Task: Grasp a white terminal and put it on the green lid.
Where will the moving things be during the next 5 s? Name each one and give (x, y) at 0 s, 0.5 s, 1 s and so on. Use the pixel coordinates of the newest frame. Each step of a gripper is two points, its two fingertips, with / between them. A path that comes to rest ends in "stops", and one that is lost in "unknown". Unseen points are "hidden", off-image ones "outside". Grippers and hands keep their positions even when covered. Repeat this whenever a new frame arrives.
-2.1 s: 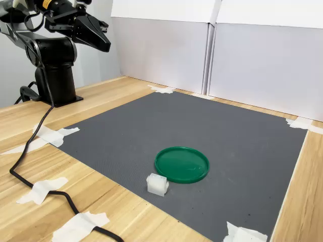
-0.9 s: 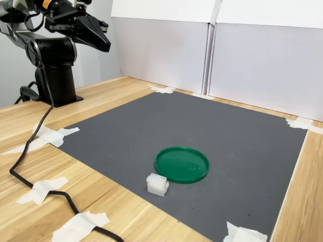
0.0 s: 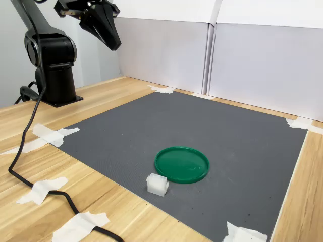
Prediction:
white terminal block: (157, 185) (157, 185) (157, 185) (157, 185) (157, 185) (157, 185) (157, 185) (157, 185) (157, 185) (157, 185) (158, 176)
black robot gripper: (114, 48)/(119, 45) (122, 44)/(129, 42) (136, 36)/(147, 34) (136, 58)/(152, 53) (122, 101)/(138, 87) (136, 147)/(150, 126) (143, 167)/(156, 143) (151, 187)/(162, 161) (155, 200)/(166, 171) (154, 204)/(164, 178) (155, 193)/(163, 173)

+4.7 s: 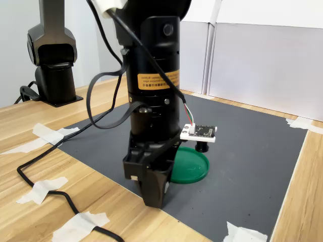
white terminal block: (157, 185) (158, 170) (158, 156) (178, 125) (183, 132) (179, 148) (179, 154) stops
black robot gripper: (153, 205)/(164, 180) (156, 186)/(163, 169) (159, 166)/(161, 157) (181, 132)/(181, 127) (185, 139)/(185, 134) (182, 155)/(181, 149) (183, 160)/(182, 150) (178, 91)/(177, 83) (152, 46)/(152, 41) (114, 66)/(117, 63) (109, 82)/(113, 79)

